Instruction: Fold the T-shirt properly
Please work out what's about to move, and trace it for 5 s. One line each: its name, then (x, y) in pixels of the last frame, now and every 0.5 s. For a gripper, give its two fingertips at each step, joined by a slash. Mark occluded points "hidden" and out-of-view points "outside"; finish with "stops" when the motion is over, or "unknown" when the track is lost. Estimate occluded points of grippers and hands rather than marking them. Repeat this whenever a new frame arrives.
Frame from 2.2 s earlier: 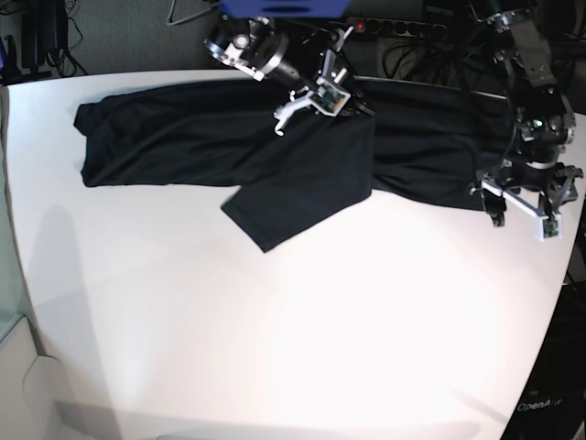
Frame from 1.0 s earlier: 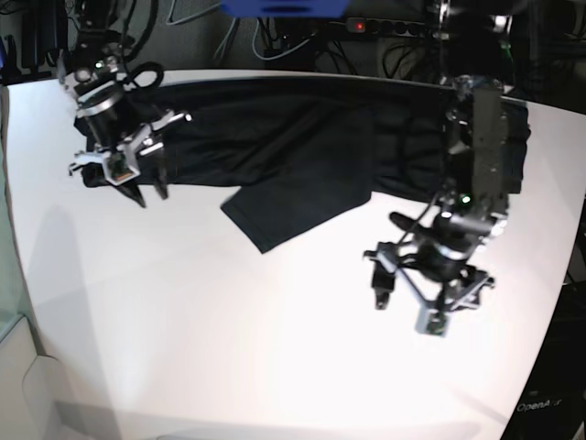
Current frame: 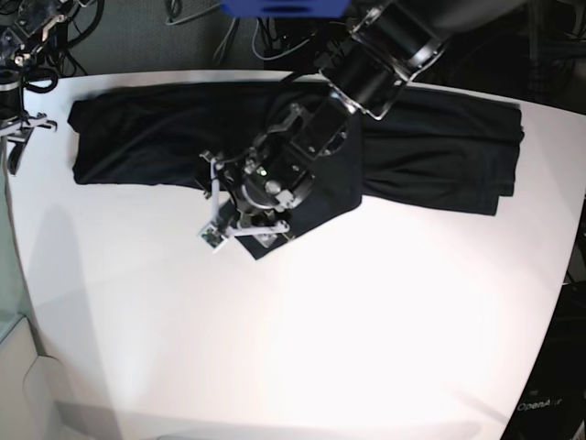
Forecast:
robot's left gripper: (249, 218)/(221, 188) (246, 213)/(217, 182) (266, 235)/(232, 209) (261, 229)/(228, 205) (248, 220)/(247, 219) (313, 261)/(312, 260) (422, 197)/(421, 197) (478, 175)/(476, 175) (480, 147)/(479, 147) (483, 152)/(481, 153) (508, 142)/(472, 148)
robot's right gripper: (19, 175)/(4, 172) (14, 171)/outside (14, 173)/outside (14, 173)/outside (14, 177)/outside (16, 180)/(1, 177) (28, 186)/(13, 183) (32, 180)/(17, 177) stops

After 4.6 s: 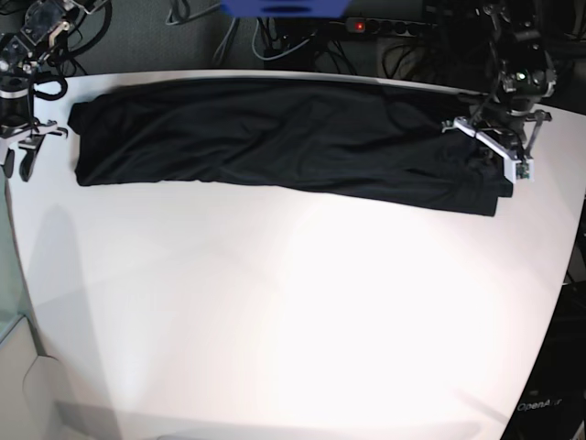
black T-shirt: (298, 142) (298, 142) (298, 142) (298, 142) (297, 143) (295, 144) (293, 146) (271, 138) (259, 138) (239, 138) (225, 136)
robot's left gripper: (484, 153)/(481, 153) (513, 143)/(477, 150) (540, 160)/(506, 168) (530, 171)/(494, 172) (524, 170)/(490, 172) (500, 182)/(476, 183) (487, 185)/(482, 185) (473, 193)/(468, 193) (392, 185)/(386, 182) (287, 190)/(282, 186) (245, 169)/(240, 165)

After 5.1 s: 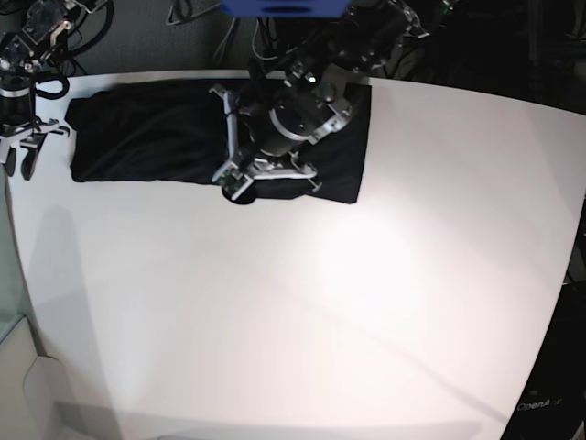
black T-shirt: (223, 136) (223, 136) (223, 136) (223, 136) (223, 136) (223, 136) (230, 150) (242, 174) (246, 181) stops
robot's left gripper: (240, 165)/(236, 160) (237, 163)/(233, 158) (222, 163)/(191, 126) (255, 189)/(255, 189) (232, 144)/(231, 144) (257, 169)/(257, 169) (318, 164)/(318, 164) (346, 192)/(346, 192) (353, 193)/(353, 193) stops
robot's right gripper: (33, 180)/(18, 177) (37, 183)/(22, 180) (38, 183)/(23, 181) (38, 183)/(23, 181) (38, 184)/(23, 181) (36, 192)/(21, 189) (41, 181)/(19, 175) (64, 166)/(38, 159) (73, 181)/(45, 173) (106, 195)/(76, 190) (121, 184)/(93, 178)

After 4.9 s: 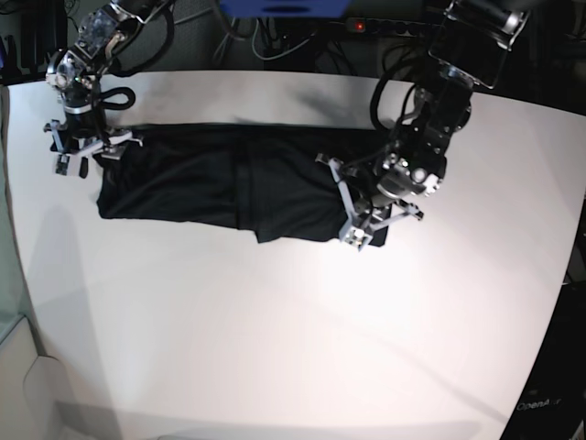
black T-shirt: (246, 181) (246, 181) (248, 179) (251, 176) (254, 176) (260, 177) (277, 176) (288, 171) (283, 163) stops
robot's left gripper: (353, 193)/(352, 193) (352, 194)/(352, 193) (353, 195)/(352, 195) (355, 196)/(355, 195) (423, 190)/(423, 190) (413, 191)/(413, 191) (368, 191)/(367, 191) (358, 189)/(358, 189) (406, 187)/(406, 186) (513, 155)/(513, 155) (514, 148)/(514, 148)
robot's right gripper: (121, 184)/(92, 179) (128, 181)/(102, 174) (120, 177)/(117, 176) (119, 179)/(116, 179) (104, 195)/(101, 195) (125, 207)/(122, 207) (245, 189)/(242, 191) (340, 172)/(337, 174) (341, 183)/(339, 186) (359, 172)/(357, 175) (367, 149)/(365, 152)

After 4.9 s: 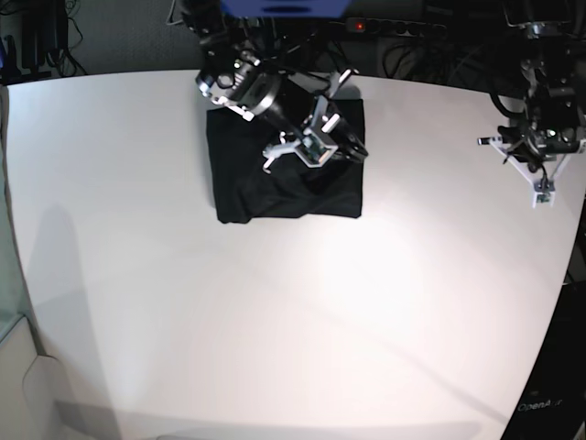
robot's left gripper: (519, 148)/(518, 148) (503, 151)/(502, 151) (502, 153)/(501, 153) (504, 155)/(504, 155) (504, 154)/(504, 154) (504, 160)/(504, 160) (505, 157)/(505, 157) (510, 158)/(509, 158) stops
robot's right gripper: (367, 150)/(364, 153) (374, 162)/(372, 164) (370, 141)/(368, 143) (373, 141)/(368, 146) (376, 146)/(370, 152) (386, 146)/(362, 174) (364, 171)/(341, 200) (350, 160)/(328, 189) (345, 154)/(330, 174) (342, 181)/(340, 183) (374, 217)/(372, 220)

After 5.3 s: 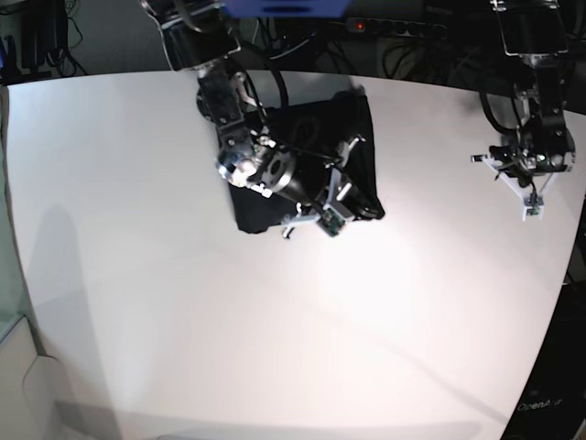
black T-shirt: (299, 162) (299, 162) (299, 160) (299, 160) (299, 160) (299, 160) (298, 162) (294, 168) (291, 172) (288, 175) (277, 173)
robot's left gripper: (509, 162)/(509, 162) (507, 163)/(506, 163) (506, 163)/(506, 163) (496, 164)/(496, 164) (435, 183)/(434, 183) (410, 163)/(409, 162) (381, 165)/(381, 165) (377, 273)/(376, 273) (388, 184)/(388, 184) (358, 202)/(358, 202) (318, 298)/(318, 298)
robot's right gripper: (376, 210)/(374, 213) (369, 201)/(367, 203) (380, 192)/(361, 216) (336, 247)/(314, 274) (195, 237)/(189, 240) (200, 192)/(199, 193) (210, 158)/(208, 159) (224, 118)/(222, 118) (191, 154)/(190, 155) (224, 138)/(223, 139) (277, 101)/(276, 102)

